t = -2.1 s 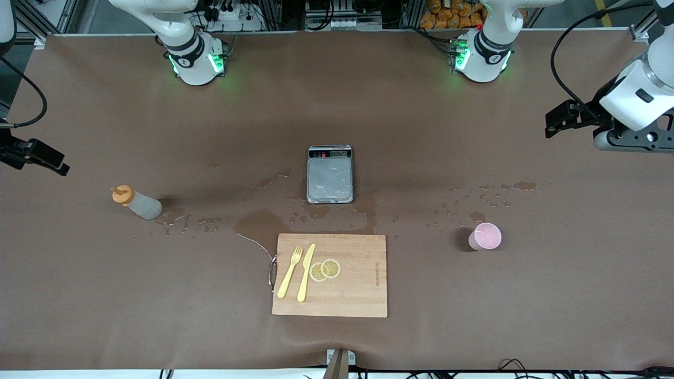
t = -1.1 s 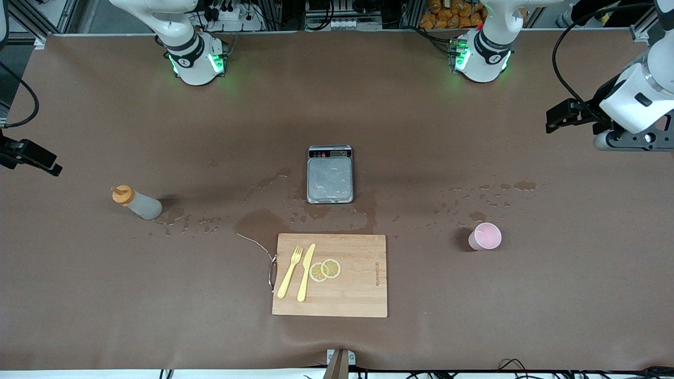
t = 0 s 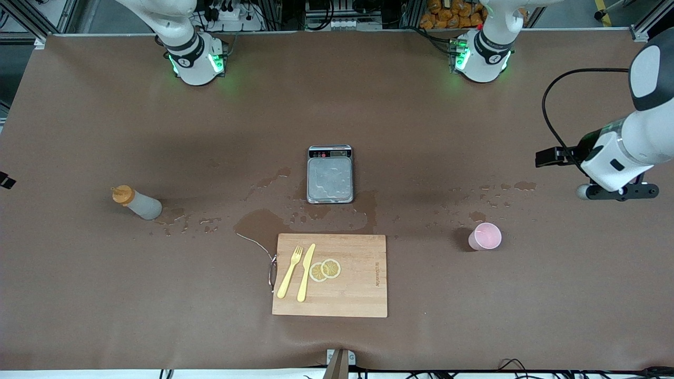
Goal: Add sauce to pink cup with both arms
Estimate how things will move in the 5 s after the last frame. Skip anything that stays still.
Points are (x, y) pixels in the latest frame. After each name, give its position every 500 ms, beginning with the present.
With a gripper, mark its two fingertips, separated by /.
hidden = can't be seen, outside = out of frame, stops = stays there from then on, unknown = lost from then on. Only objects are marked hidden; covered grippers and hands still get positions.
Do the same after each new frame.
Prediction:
robot's left gripper: (538, 163)/(576, 162) (526, 179)/(561, 178) (499, 197)/(531, 195) (498, 217)/(526, 208) (497, 232)/(520, 213) (494, 238)/(515, 219) (489, 235)/(513, 222) (482, 233)/(508, 222) (485, 230)/(500, 224) (492, 230)/(493, 230) (498, 234)/(499, 234)
robot's right gripper: outside/(11, 185) outside outside (12, 170)/(20, 193) (46, 183)/(39, 207) (76, 188)/(65, 214) (92, 189)/(81, 216) (107, 189)/(97, 216) (124, 193)/(116, 220) (138, 195)/(132, 222) (141, 195)/(135, 221)

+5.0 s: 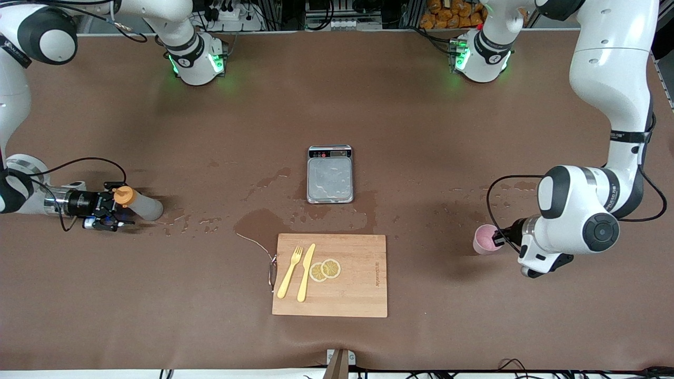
pink cup: (488, 239) (481, 224) (433, 199) (374, 182) (342, 176) (336, 172) stops
sauce bottle with orange cap: (139, 203) (139, 203) (140, 207) (140, 213) (139, 216) (139, 218) (144, 218) (157, 214) (171, 211) (190, 204) (223, 195)
robot's left gripper: (497, 234)/(499, 233) (492, 220)/(493, 219) (449, 190)/(450, 190) (377, 177)/(378, 176) (348, 170)/(349, 169) (341, 164)/(342, 163) (342, 165)/(343, 165) (339, 167)/(347, 164) (331, 171)/(357, 162) (339, 165)/(367, 157) (382, 166)/(414, 164)
robot's right gripper: (140, 195)/(134, 222) (145, 196)/(139, 222) (148, 202)/(146, 217) (149, 207)/(146, 222) (143, 211)/(141, 227) (138, 211)/(139, 227) (148, 211)/(149, 228) (161, 210)/(162, 227) (165, 202)/(167, 220) (177, 194)/(178, 212) (205, 183)/(204, 200)

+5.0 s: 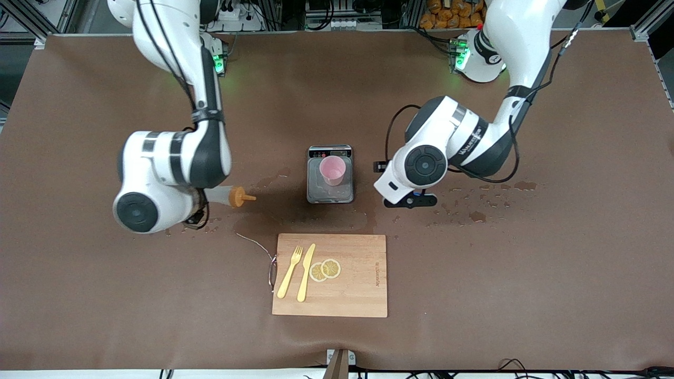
sauce bottle with orange cap: (224, 195) (267, 167) (276, 157) (276, 156) (278, 156) (272, 157) (261, 161) (232, 174) (193, 180) (152, 189) (123, 194)
robot's left gripper: (385, 166)/(416, 165) (427, 168)/(460, 167) (446, 146)/(479, 144) (488, 144)/(522, 142) (526, 144)/(563, 140) (529, 143)/(568, 140) (538, 138)/(579, 136) (544, 134)/(585, 132) (531, 128)/(573, 129) (533, 131)/(575, 131) (535, 134)/(576, 134)
robot's right gripper: (207, 182)/(205, 200) (250, 154)/(248, 170) (257, 139)/(253, 154) (255, 140)/(252, 153) (253, 140)/(249, 153) (252, 140)/(249, 153) (241, 150)/(239, 164) (214, 165)/(215, 180) (180, 174)/(183, 188) (146, 184)/(150, 198) (121, 189)/(122, 202)

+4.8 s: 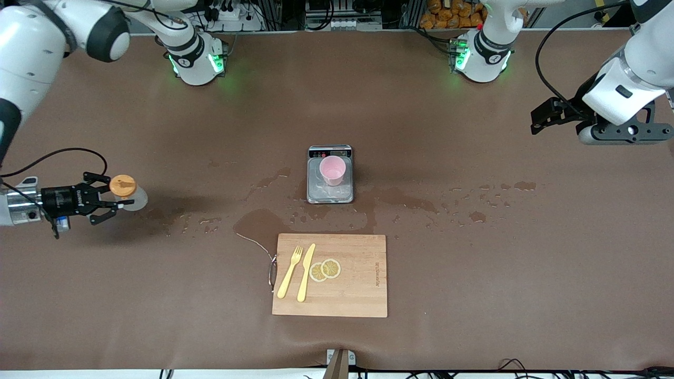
sauce bottle with orange cap: (128, 194) (115, 194) (126, 199) (132, 203) stops
robot's right gripper: (131, 187)/(133, 201) (115, 189)/(114, 202) (133, 195)/(131, 206) (140, 198)/(137, 211) (132, 198)/(127, 224) (102, 203)/(100, 230) (87, 202)/(90, 232) (86, 194)/(99, 223) (83, 172)/(103, 198) (39, 150)/(69, 169) (22, 140)/(56, 156)

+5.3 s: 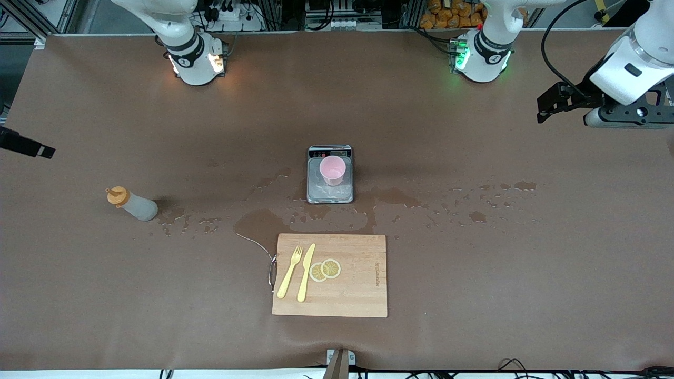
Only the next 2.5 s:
robot's right gripper: (19, 139)/(54, 153) (27, 129)/(64, 140) (29, 131)/(68, 141) (21, 133)/(60, 141) stops

